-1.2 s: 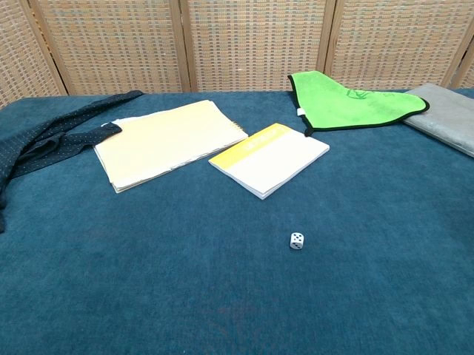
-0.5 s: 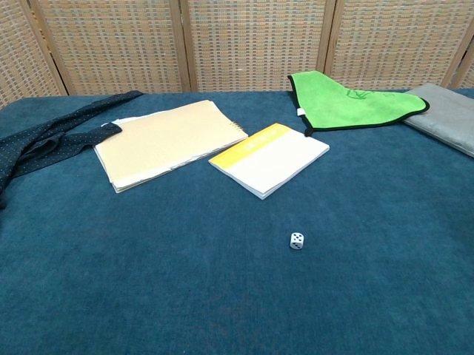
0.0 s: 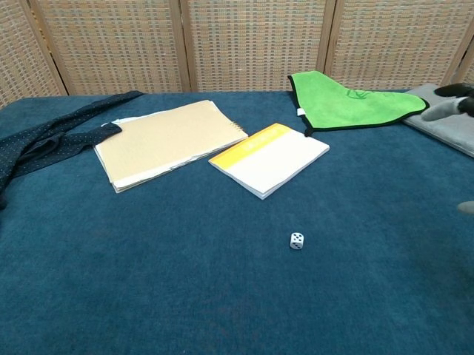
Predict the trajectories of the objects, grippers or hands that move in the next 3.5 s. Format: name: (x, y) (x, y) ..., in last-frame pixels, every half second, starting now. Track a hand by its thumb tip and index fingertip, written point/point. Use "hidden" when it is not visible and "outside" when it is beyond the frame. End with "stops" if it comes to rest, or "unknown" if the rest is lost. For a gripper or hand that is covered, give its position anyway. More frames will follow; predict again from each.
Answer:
white die with black dots: (297, 241) (297, 241) (297, 241) (297, 241) (297, 241) (299, 241) (311, 201) (346, 193)
five-fingered robot hand: (459, 207)/(423, 117) (347, 238)/(332, 192) (306, 248)/(301, 214) (302, 245)/(298, 217) (297, 252)/(295, 227) (296, 250)/(295, 232) (308, 209)/(305, 194) (338, 175)/(326, 134)

